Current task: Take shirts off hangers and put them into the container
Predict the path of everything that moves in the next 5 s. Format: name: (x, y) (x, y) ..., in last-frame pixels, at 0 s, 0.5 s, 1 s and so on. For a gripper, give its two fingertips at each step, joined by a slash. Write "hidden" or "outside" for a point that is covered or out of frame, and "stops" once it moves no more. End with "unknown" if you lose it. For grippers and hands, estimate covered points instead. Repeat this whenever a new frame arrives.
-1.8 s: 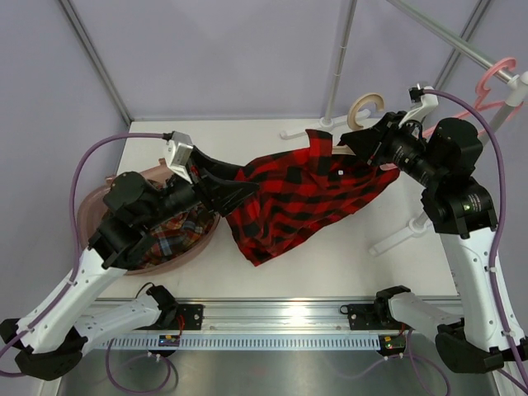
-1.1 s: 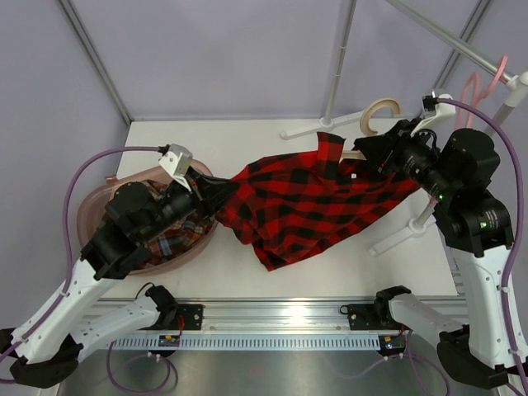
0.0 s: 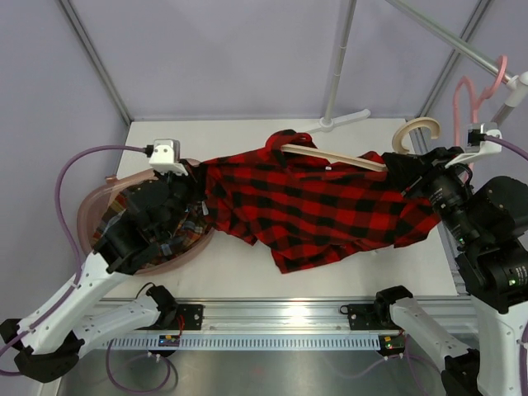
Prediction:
red and black plaid shirt: (318, 202) (327, 198) (323, 219) (319, 240) (318, 248) stops
beige hanger: (368, 172) (371, 158) (358, 166) (345, 174) (338, 185) (337, 187) (320, 172) (342, 146) (389, 103) (421, 78) (430, 79)
pink hanger: (466, 129) (464, 125) (462, 125) (460, 125) (459, 125) (458, 125) (463, 127) (464, 127) (462, 125) (460, 122) (460, 120)
robot's left gripper: (203, 165)/(203, 165) (244, 182)/(244, 182) (279, 228)/(279, 228) (230, 174)/(240, 201) (254, 203)/(257, 231) (269, 202)/(270, 211) (256, 191)/(256, 192) (274, 174)/(274, 175) (336, 133)/(337, 133) (366, 100)/(367, 100) (372, 105)/(373, 106)
robot's right gripper: (389, 152)/(395, 152) (393, 135)/(398, 136) (384, 115)/(388, 115) (356, 143)/(360, 142) (353, 157)/(357, 155) (347, 162)/(351, 160) (349, 158)/(370, 146) (495, 307)/(511, 249) outside/(487, 333) (391, 373)/(419, 327) (382, 374)/(413, 331)

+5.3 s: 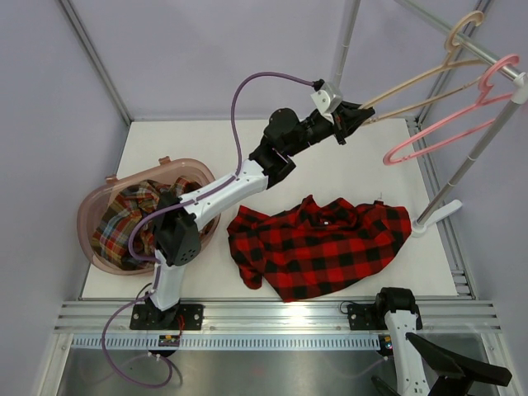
red and black plaid shirt: (318, 248) (318, 248) (318, 248) (318, 248) (318, 248) (318, 248) (318, 249) (323, 259) (325, 263) (320, 257) (315, 251)
beige hanger: (431, 81) (427, 93) stops
robot's left gripper: (371, 109)/(372, 110) (366, 121)/(368, 124) (300, 131)/(324, 153) (285, 173)/(308, 190) (310, 198)/(328, 218) (295, 205)/(316, 220) (301, 215)/(317, 221) (313, 253)/(325, 260) (328, 267)/(346, 286) (329, 261)/(348, 276) (308, 238)/(309, 239)
robot's right gripper: (382, 374)/(413, 331) (382, 374)/(413, 331) (373, 330)/(399, 300) (372, 346)/(395, 311) (372, 359)/(397, 321) (367, 327)/(390, 301) (368, 332)/(391, 305) (368, 332)/(392, 306) (368, 332)/(392, 306) (369, 335)/(393, 308) (369, 336)/(394, 309)

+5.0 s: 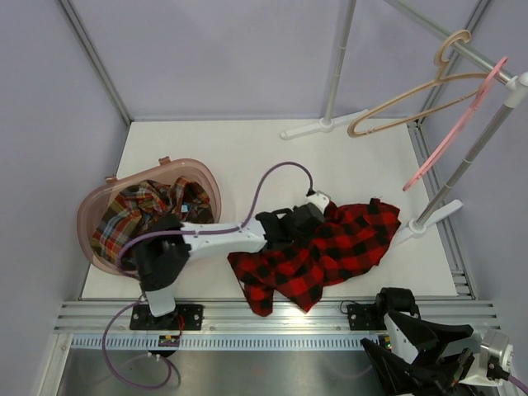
red and black plaid shirt: (315, 251) (236, 216) (157, 181) (96, 154) (114, 167) (132, 180) (148, 195) (153, 206) (157, 213) stops
robot's left gripper: (305, 233)/(306, 233) (214, 105)/(216, 105) (91, 50)/(94, 51) outside (39, 56)/(42, 56) (126, 118)/(127, 118) (80, 168)/(82, 167) (138, 218)/(138, 217) (141, 232)/(148, 217) (93, 198)/(113, 173) (175, 167)/(198, 160)
robot's right gripper: (369, 336)/(394, 309) (367, 326)/(390, 302) (362, 311)/(383, 292) (359, 311)/(379, 292) (359, 313)/(379, 293) (360, 320)/(381, 298) (359, 324)/(380, 301) (370, 340)/(389, 308) (373, 335)/(392, 302) (357, 267)/(373, 259) (347, 215)/(361, 222)

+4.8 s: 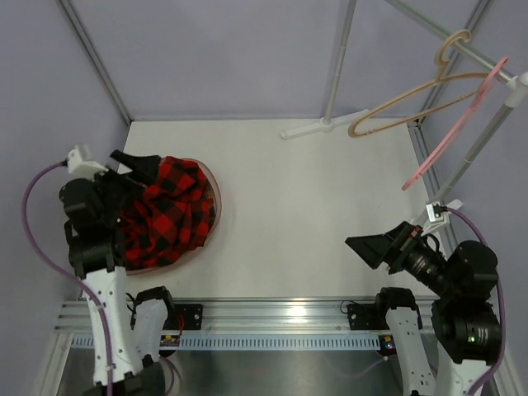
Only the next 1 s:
robot's left gripper: (138, 171)/(157, 156) (201, 172)/(227, 171) (197, 191)/(226, 189)
robot's right gripper: (350, 236)/(364, 238) (329, 195)/(349, 203) (312, 206)/(338, 207)

